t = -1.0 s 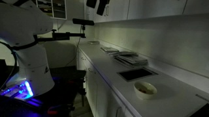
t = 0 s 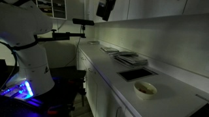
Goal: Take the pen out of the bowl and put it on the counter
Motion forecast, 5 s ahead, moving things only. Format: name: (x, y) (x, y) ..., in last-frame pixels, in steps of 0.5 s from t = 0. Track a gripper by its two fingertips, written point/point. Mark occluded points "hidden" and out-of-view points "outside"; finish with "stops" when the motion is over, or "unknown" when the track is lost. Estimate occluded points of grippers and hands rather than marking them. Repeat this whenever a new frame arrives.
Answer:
red pen: (144, 92) (144, 92) (144, 92) (144, 92) (144, 92) (144, 92) (144, 92) (144, 92) (145, 89) (143, 79) (139, 76)
gripper: (101, 17)/(105, 20) (125, 46)/(120, 43) (140, 66)/(131, 61) (146, 75)/(136, 69) (147, 80)/(136, 73) (145, 88)/(139, 84) (148, 92)/(141, 88) (146, 94)/(144, 92) (147, 92)/(145, 90) (148, 82)/(146, 81) (139, 74)/(137, 73)

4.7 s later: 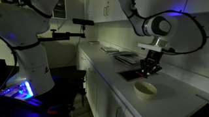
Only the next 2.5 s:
red pen: (142, 75) (137, 76) (133, 77) (133, 80) stops
gripper: (145, 78)/(143, 77) (137, 74)/(136, 73) (138, 79)/(137, 78) (138, 82)/(137, 81) (141, 81)/(138, 77) (141, 75)/(134, 69)

